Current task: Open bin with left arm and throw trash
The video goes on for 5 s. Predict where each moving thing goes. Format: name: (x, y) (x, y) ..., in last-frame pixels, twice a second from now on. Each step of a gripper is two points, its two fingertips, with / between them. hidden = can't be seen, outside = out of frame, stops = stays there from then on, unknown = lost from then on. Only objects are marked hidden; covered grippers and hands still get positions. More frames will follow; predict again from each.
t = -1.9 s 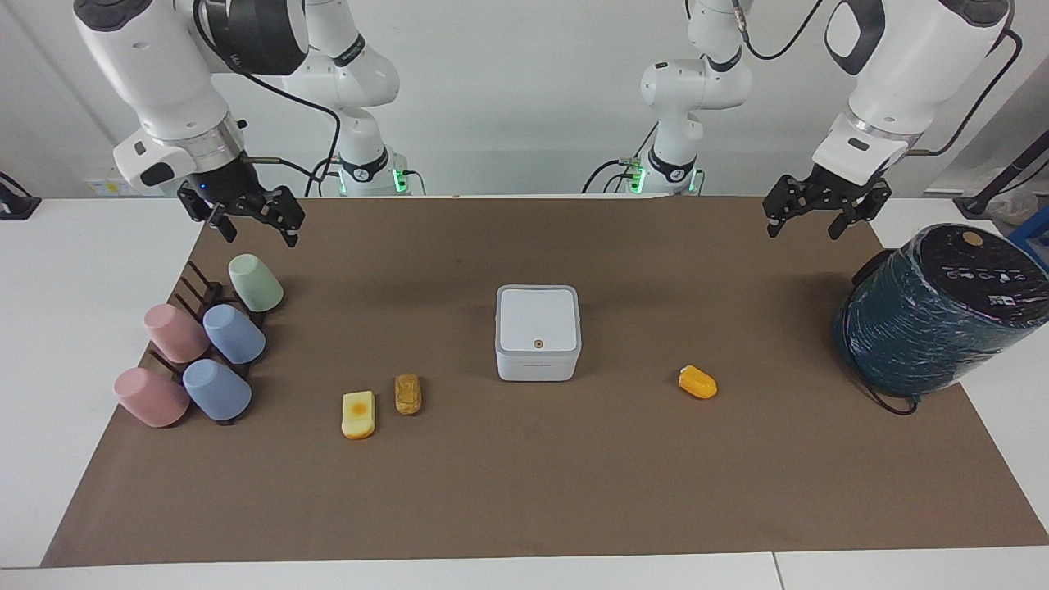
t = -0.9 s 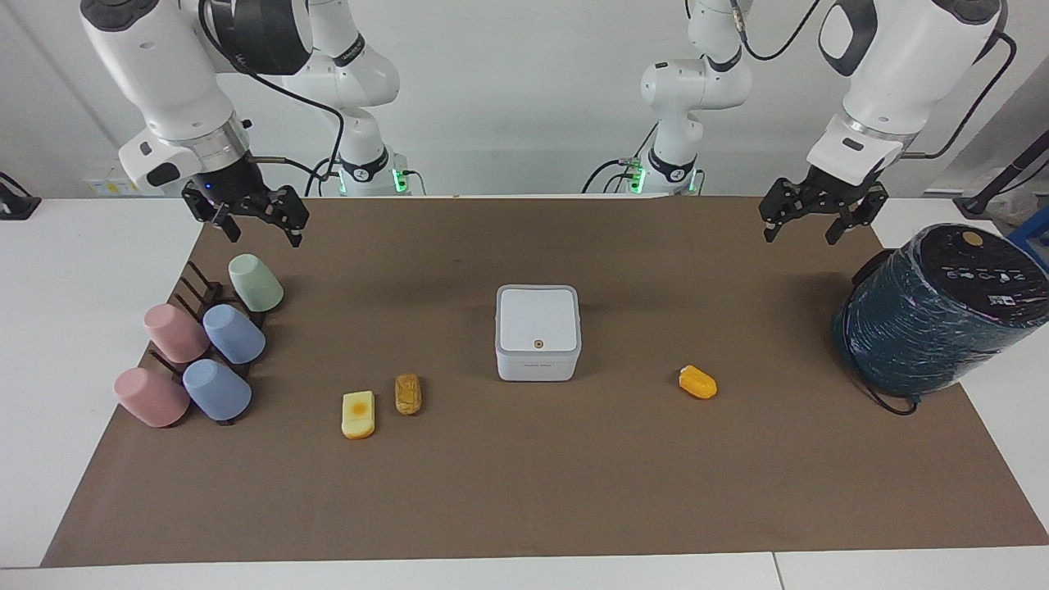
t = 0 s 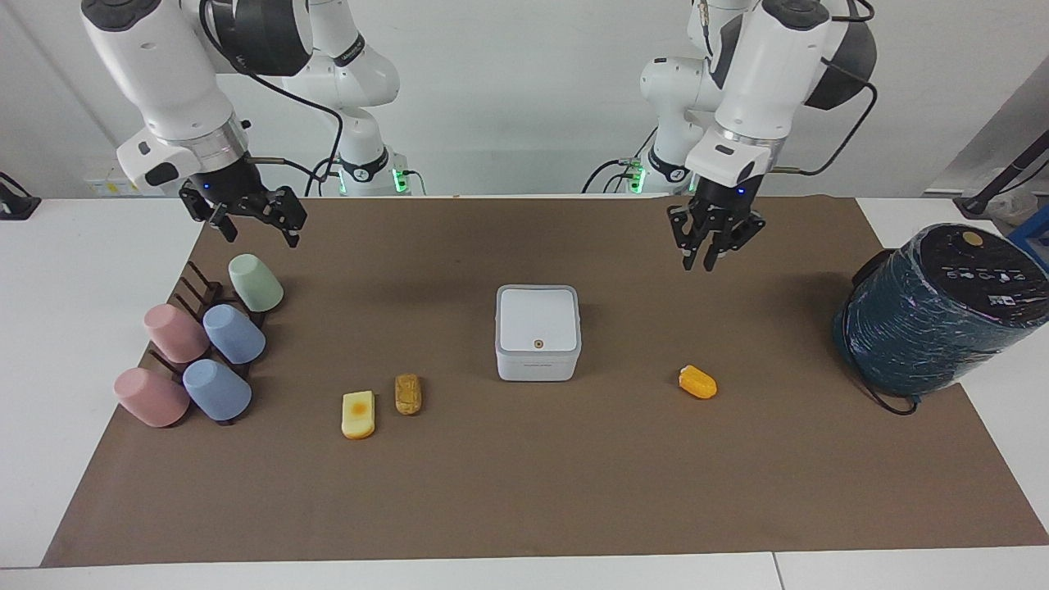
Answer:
pale yellow bread slice: (357, 415) (357, 415) (357, 415) (357, 415) (359, 417) (359, 420) (389, 402) (443, 376) (500, 351) (519, 335) (532, 328)
robot's left gripper: (632, 285)/(645, 285) (587, 339)/(599, 339) (566, 348)/(576, 348) (529, 342)/(541, 343) (519, 333)/(531, 334) (540, 324)/(553, 323) (659, 358)/(671, 356) (700, 379)/(717, 372) (696, 401)/(720, 376) (686, 400)/(706, 374) (686, 396)/(698, 382)
robot's right gripper: (236, 238)/(293, 243) (241, 270)/(299, 274) (291, 366)/(345, 366) (314, 412)/(364, 411) (346, 414)/(384, 411) (356, 420)/(362, 419) (347, 410)/(352, 410) (450, 370)/(454, 370) (501, 345)/(505, 345) (521, 329)/(526, 329) (518, 317)/(543, 319)

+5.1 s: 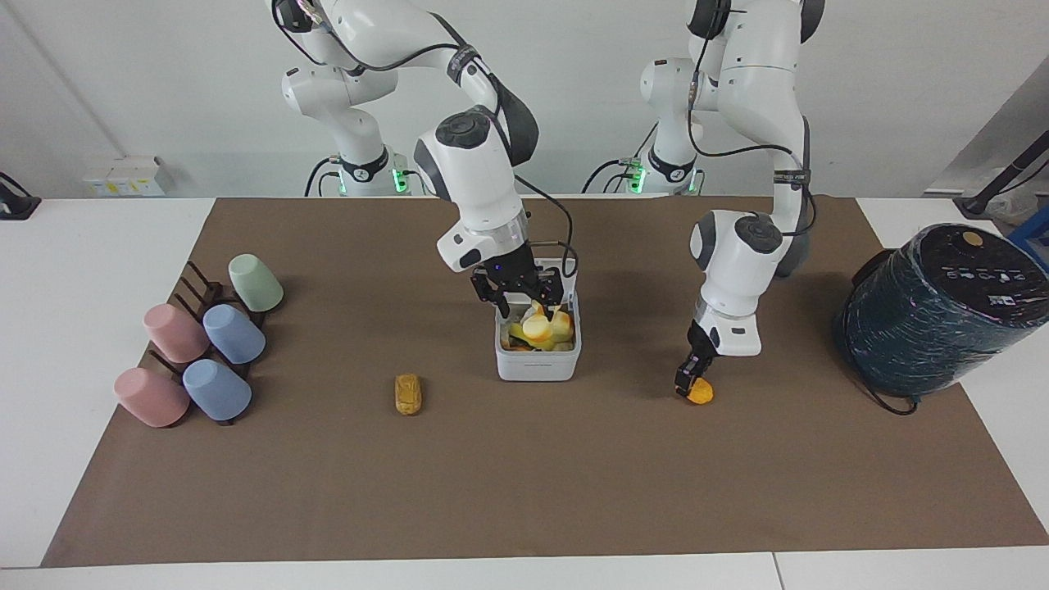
brown nugget: (406, 393) (406, 393) (406, 393) (406, 393) (406, 393) (407, 394) (408, 396) (424, 384) (458, 362) (498, 345) (542, 328)
orange food piece: (698, 390) (702, 396) (667, 392) (584, 364) (544, 326) (554, 329) (557, 339) stops
robot's left gripper: (685, 396)/(694, 386) (695, 404)/(706, 392) (653, 397)/(666, 387) (540, 352)/(557, 344) (517, 308)/(535, 301) (537, 326)/(576, 307) (649, 320)/(688, 296) (812, 265)/(868, 256) (800, 253)/(859, 249) (799, 254)/(858, 251) (788, 254)/(848, 252)
robot's right gripper: (510, 316)/(548, 318) (508, 311)/(556, 314) (466, 335)/(515, 335) (396, 378)/(447, 377) (386, 389)/(435, 381) (382, 399)/(430, 389) (398, 400)/(418, 395) (396, 393)/(418, 390) (473, 353)/(496, 348) (527, 330)/(548, 324) (513, 329)/(560, 316)

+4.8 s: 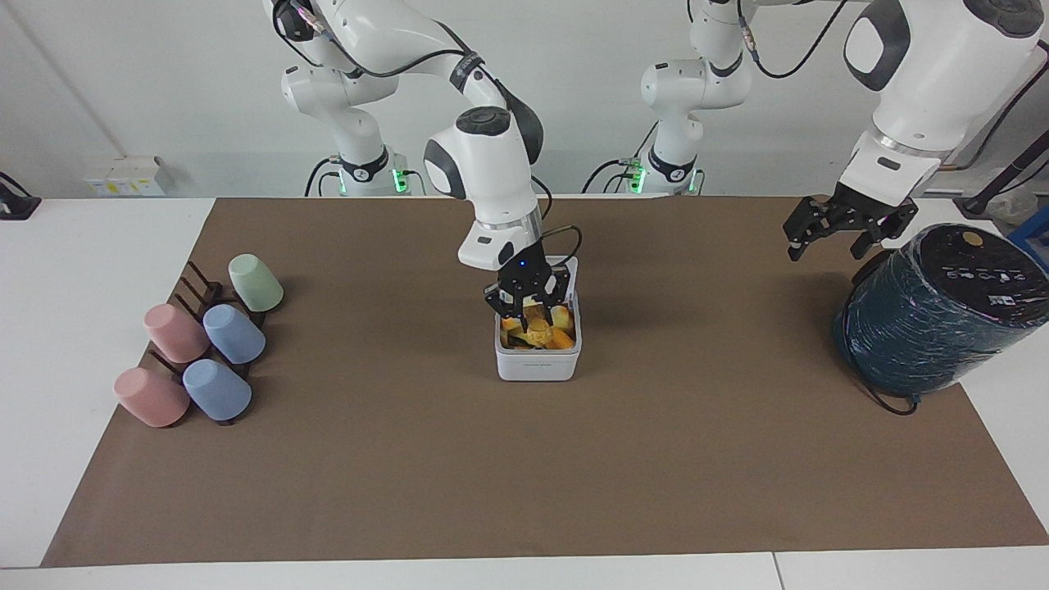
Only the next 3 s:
robot's right gripper: (520, 330)/(556, 320) (480, 336)/(533, 325) (375, 334)/(431, 333) (328, 322)/(384, 326) (255, 273)/(315, 279) (237, 238)/(295, 246) (232, 224)/(289, 232)

